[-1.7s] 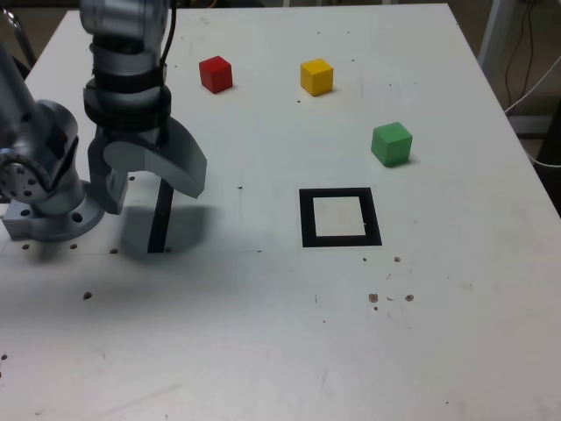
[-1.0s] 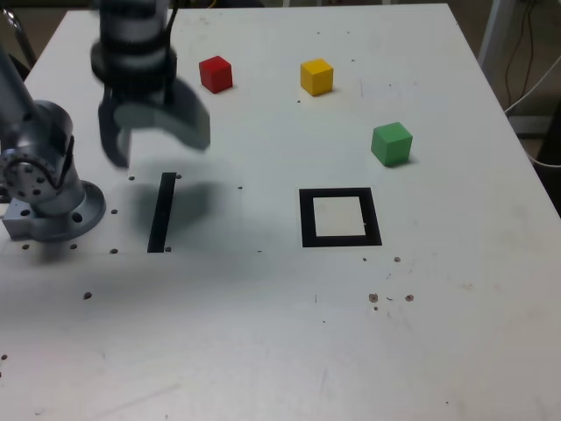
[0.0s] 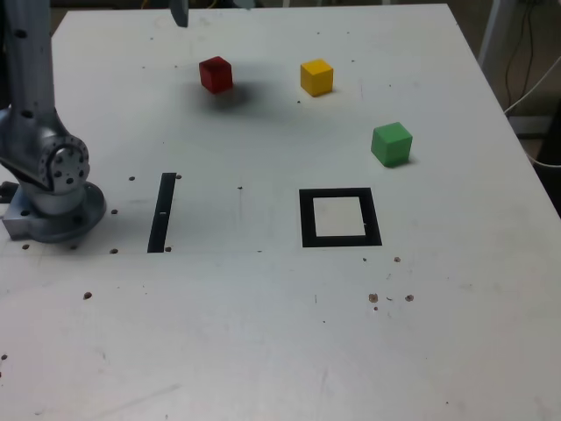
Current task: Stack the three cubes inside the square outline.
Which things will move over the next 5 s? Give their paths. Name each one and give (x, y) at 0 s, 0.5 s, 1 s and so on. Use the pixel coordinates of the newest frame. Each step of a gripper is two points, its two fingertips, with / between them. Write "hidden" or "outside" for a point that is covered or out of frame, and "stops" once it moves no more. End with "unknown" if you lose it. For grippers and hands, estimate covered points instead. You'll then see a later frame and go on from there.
red cube: (216, 75) (216, 75) (216, 75) (216, 75) (216, 75) (216, 75) (215, 75) (213, 75) (212, 73) (234, 93) (261, 119)
gripper: (250, 23)/(188, 16) (249, 52)/(189, 43) (246, 58)/(188, 48) (240, 77)/(183, 66) (243, 86)/(190, 76) (241, 93)/(192, 84) (238, 94)/(201, 89) (232, 91)/(202, 88) (230, 90)/(203, 87) (235, 86)/(205, 83) (250, 120)/(219, 118)

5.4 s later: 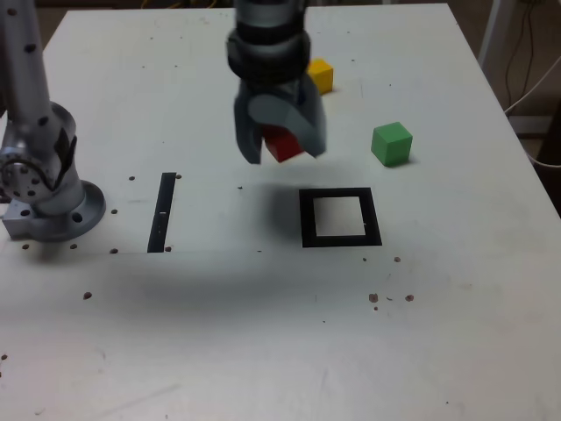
red cube: (282, 139) (306, 166) (329, 193) (337, 196) (330, 199) (336, 207) stops
gripper: (302, 158)/(269, 155) (343, 195)/(307, 192) (352, 216)/(317, 212) (355, 214)/(320, 210) (355, 217)/(313, 212) (377, 228)/(315, 220) (380, 228)/(305, 218) (357, 180)/(278, 170) (365, 135)/(287, 116) (342, 65)/(272, 51) (334, 63)/(274, 46)

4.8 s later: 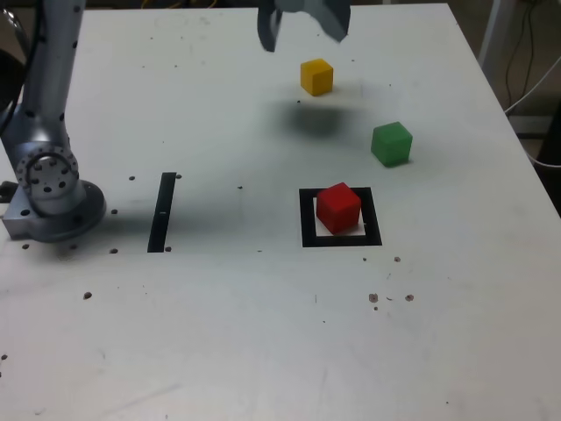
yellow cube: (316, 77) (316, 77) (316, 77) (316, 77) (316, 78) (315, 79) (314, 79) (317, 75) (330, 50) (312, 100) (322, 125)
gripper: (342, 56)/(278, 41) (334, 72)/(276, 55) (338, 86)/(282, 69) (342, 91)/(288, 74) (342, 98)/(292, 82) (341, 102)/(298, 89) (331, 99)/(301, 90) (334, 94)/(305, 86) (349, 74)/(314, 67) (334, 123)/(295, 117) (340, 161)/(305, 159)

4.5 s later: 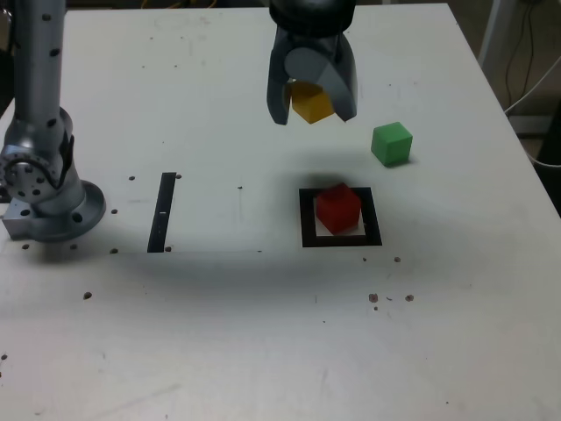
yellow cube: (312, 100) (322, 125) (333, 150) (335, 169) (336, 180) (339, 184) (342, 184) stops
gripper: (334, 123)/(295, 117) (340, 161)/(305, 159) (348, 174)/(317, 172) (346, 190)/(315, 187) (346, 206)/(316, 202) (374, 209)/(316, 201) (394, 208)/(315, 197) (374, 176)/(293, 164) (390, 127)/(313, 116) (415, 120)/(346, 104) (426, 156)/(359, 136)

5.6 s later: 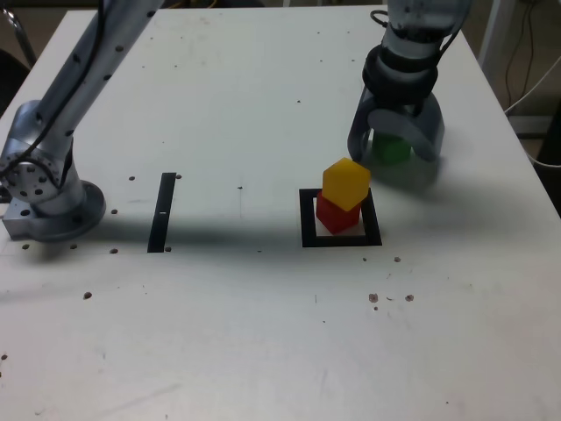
yellow cube: (346, 184) (346, 184) (346, 184) (346, 184) (346, 184) (346, 184) (346, 184) (343, 185) (339, 187) (334, 189) (333, 188)
green cube: (392, 144) (387, 145) (394, 142) (387, 103) (365, 103) (344, 103) (340, 135) (337, 151) (334, 157) stops
gripper: (426, 169)/(367, 151) (410, 167)/(369, 154) (410, 161)/(383, 153) (402, 127)/(374, 119) (395, 80)/(362, 73) (360, 125)/(327, 116) (354, 158)/(321, 150) (357, 177)/(324, 168) (364, 180)/(327, 171) (386, 198)/(305, 175) (389, 190)/(307, 169)

